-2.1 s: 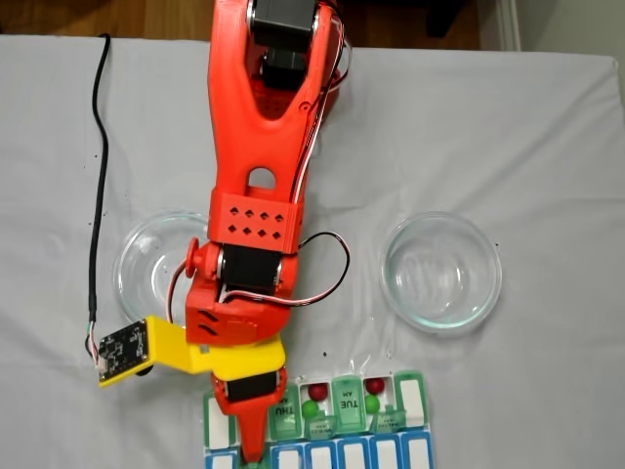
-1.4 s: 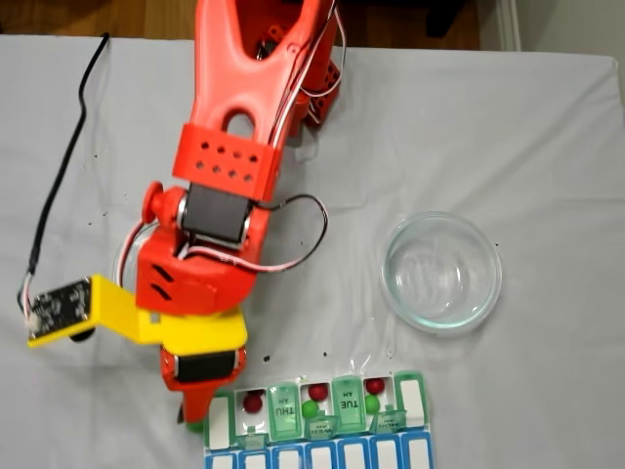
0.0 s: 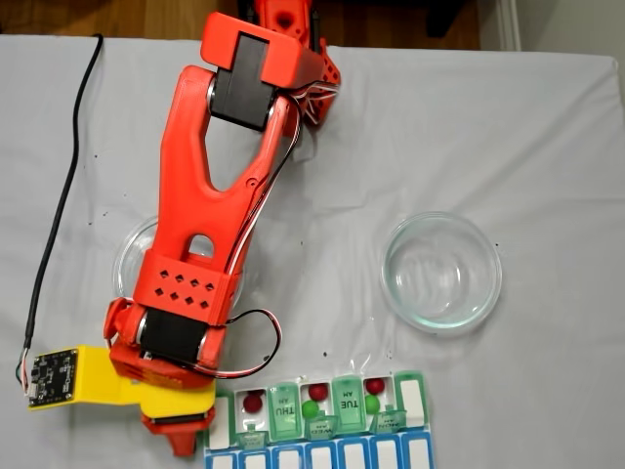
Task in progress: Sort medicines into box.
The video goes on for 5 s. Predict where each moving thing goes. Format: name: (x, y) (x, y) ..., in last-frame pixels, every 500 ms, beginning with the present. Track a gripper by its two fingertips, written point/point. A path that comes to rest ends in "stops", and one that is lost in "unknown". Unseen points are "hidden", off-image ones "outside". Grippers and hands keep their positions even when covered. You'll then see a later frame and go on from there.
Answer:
green round pill: (196, 428) hidden hidden hidden hidden hidden hidden hidden hidden hidden (258, 422)
gripper: (183, 396)/(181, 450) (183, 418)/(181, 451) (192, 410)/(191, 440) (197, 403)/(197, 414) (190, 410)/(189, 422) (223, 395)/(224, 407) (243, 402)/(245, 413) (244, 414)/(246, 427) (244, 411)/(254, 449) (242, 393)/(243, 399) (328, 441)/(328, 441)

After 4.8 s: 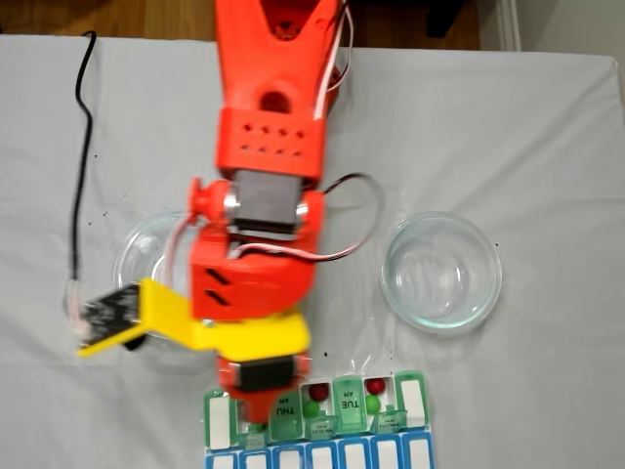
green MON lid: (389, 421) hidden (388, 420) (383, 408) (380, 403) stops
green WED lid: (321, 427) (321, 427) (321, 427) (321, 427) (321, 427) (321, 427) (321, 427) (320, 421) (318, 412) stops
gripper: (255, 415)/(255, 416) (394, 456)/(394, 456) (402, 431)/(402, 431) (383, 404)/(383, 404) (372, 369)/(372, 369) (373, 391)/(373, 391) (322, 467)/(322, 467) (332, 428)/(332, 428) (326, 388)/(326, 388) (309, 401)/(309, 401) (322, 369)/(322, 369)

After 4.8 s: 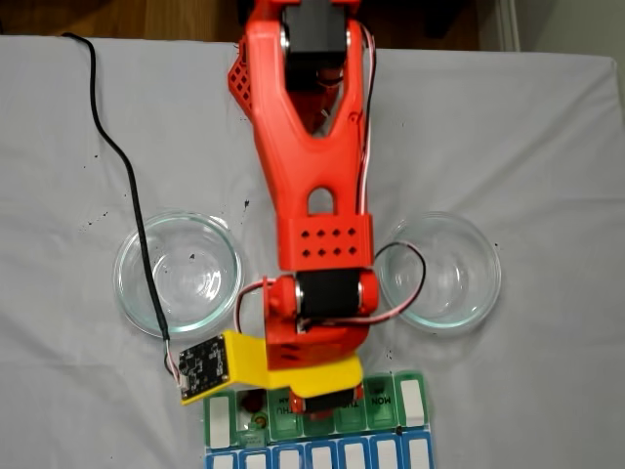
green FRI lid: (253, 440) hidden hidden hidden hidden (253, 415) stops
gripper: (313, 386)/(313, 386) (310, 401)/(310, 401) (247, 463)/(247, 463) (258, 449)/(258, 449) (256, 437)/(256, 437) (251, 393)/(251, 393) (249, 380)/(249, 380) (277, 259)/(277, 259) (286, 204)/(286, 204) (280, 203)/(280, 203) (280, 203)/(280, 203)

